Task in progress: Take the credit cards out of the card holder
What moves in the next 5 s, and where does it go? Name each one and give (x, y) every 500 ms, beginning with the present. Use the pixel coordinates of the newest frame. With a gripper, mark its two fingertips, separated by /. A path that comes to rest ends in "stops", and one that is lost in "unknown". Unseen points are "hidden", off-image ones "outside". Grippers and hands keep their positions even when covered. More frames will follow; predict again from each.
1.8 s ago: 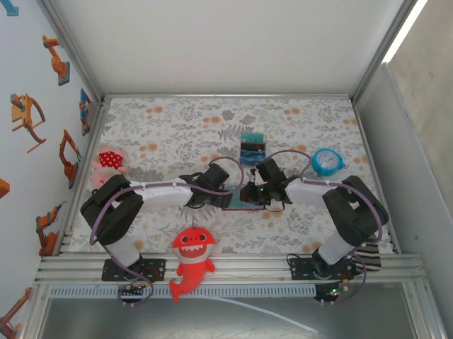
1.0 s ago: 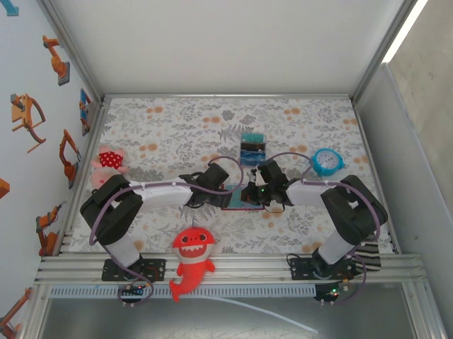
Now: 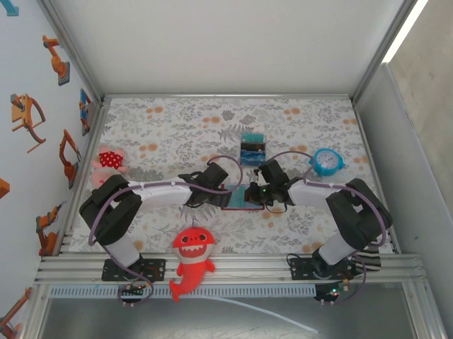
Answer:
teal credit card: (236, 196) (237, 196) (238, 196) (238, 196) (238, 196) (238, 196) (238, 196) (240, 195) (246, 193) (252, 187) (252, 172)
robot's left gripper: (204, 189)/(225, 197) (205, 184)/(227, 193) (207, 184)/(229, 194) (207, 185)/(229, 194) (207, 185)/(229, 195) (208, 186)/(229, 195) (208, 186)/(230, 195) (208, 185)/(230, 194) (208, 184)/(229, 192) (205, 181)/(227, 190) (202, 168)/(225, 177)
robot's right gripper: (245, 199)/(245, 199) (244, 197)/(247, 198) (244, 197)/(247, 199) (242, 196)/(245, 197) (242, 197)/(245, 198) (243, 197)/(247, 199) (241, 196)/(243, 198) (243, 195)/(243, 195) (251, 193)/(251, 193) (256, 191)/(256, 191) (254, 186)/(254, 186)

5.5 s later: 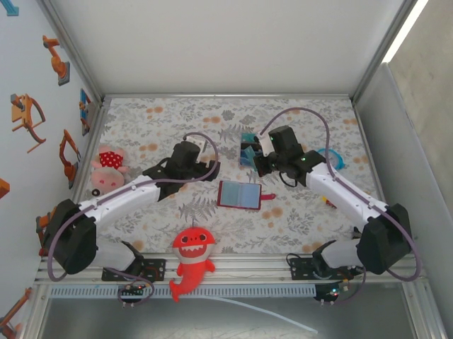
teal credit card: (251, 157) (253, 135) (250, 131) (251, 133) (252, 132) (252, 133) (252, 137) stops
robot's left gripper: (191, 157)/(215, 164) (183, 157)/(208, 163) (181, 157)/(206, 161) (183, 157)/(208, 161) (189, 154)/(213, 159) (188, 154)/(212, 158) (187, 154)/(211, 158) (187, 150)/(211, 154) stops
robot's right gripper: (256, 160)/(256, 160) (259, 139)/(259, 139) (256, 134)/(256, 134) (258, 137)/(258, 137) (258, 133)/(258, 133) (257, 133)/(257, 133) (258, 139)/(258, 139) (258, 139)/(258, 139) (256, 142)/(256, 142) stops

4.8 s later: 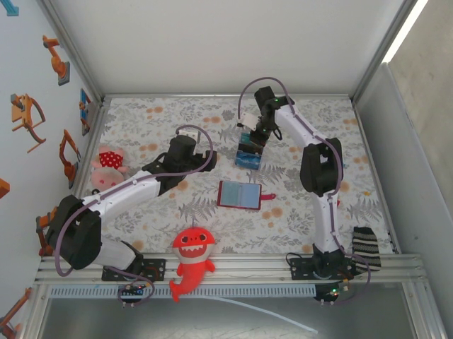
robot's left gripper: (187, 151)/(211, 154) (188, 150)/(212, 154) (187, 149)/(211, 153) (175, 152)/(200, 153) (160, 160)/(184, 155) (147, 170)/(170, 161) (144, 173)/(167, 164) (147, 176)/(170, 167) (150, 175)/(173, 167) (152, 174)/(174, 165) (155, 171)/(178, 164)
robot's right gripper: (254, 141)/(254, 141) (256, 139)/(257, 137) (254, 133)/(257, 129) (253, 137)/(263, 130) (235, 160)/(259, 149) (220, 187)/(240, 179) (223, 196)/(237, 191) (223, 197)/(235, 193) (223, 200)/(233, 196) (227, 198)/(231, 196) (228, 199)/(230, 198)

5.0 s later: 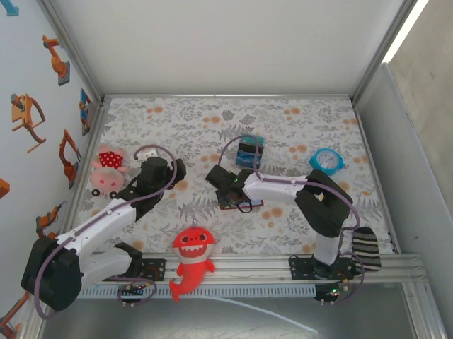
robot's left gripper: (155, 171)/(178, 164) (168, 166)/(192, 163) (179, 172)/(203, 172) (199, 176)/(223, 181) (200, 180)/(223, 187) (201, 181)/(224, 187) (199, 184)/(222, 190) stops
robot's right gripper: (228, 199)/(230, 198) (232, 196)/(236, 195) (238, 192)/(245, 191) (249, 191)/(256, 190) (260, 195)/(264, 195) (254, 188)/(256, 189) (245, 191)/(247, 192) (241, 193)/(243, 194) stops

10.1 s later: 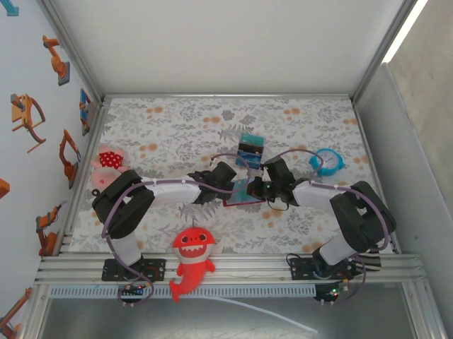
teal credit card: (240, 191) (240, 191) (240, 191) (242, 189) (242, 189) (242, 189) (245, 189) (250, 181) (251, 160) (248, 147) (247, 138)
robot's left gripper: (204, 178)/(226, 187) (207, 173)/(229, 184) (211, 176)/(232, 187) (211, 177)/(231, 189) (211, 177)/(232, 188) (211, 177)/(232, 188) (211, 176)/(232, 187) (211, 174)/(230, 187) (208, 169)/(229, 182) (199, 170)/(221, 180) (194, 167)/(217, 176)
robot's right gripper: (247, 191)/(247, 191) (247, 191)/(247, 191) (247, 191)/(247, 191) (248, 190)/(248, 190) (245, 190)/(247, 191) (244, 190)/(244, 190) (249, 190)/(249, 190) (253, 187)/(253, 187) (254, 162)/(254, 162) (251, 145)/(251, 145) (256, 138)/(256, 138)

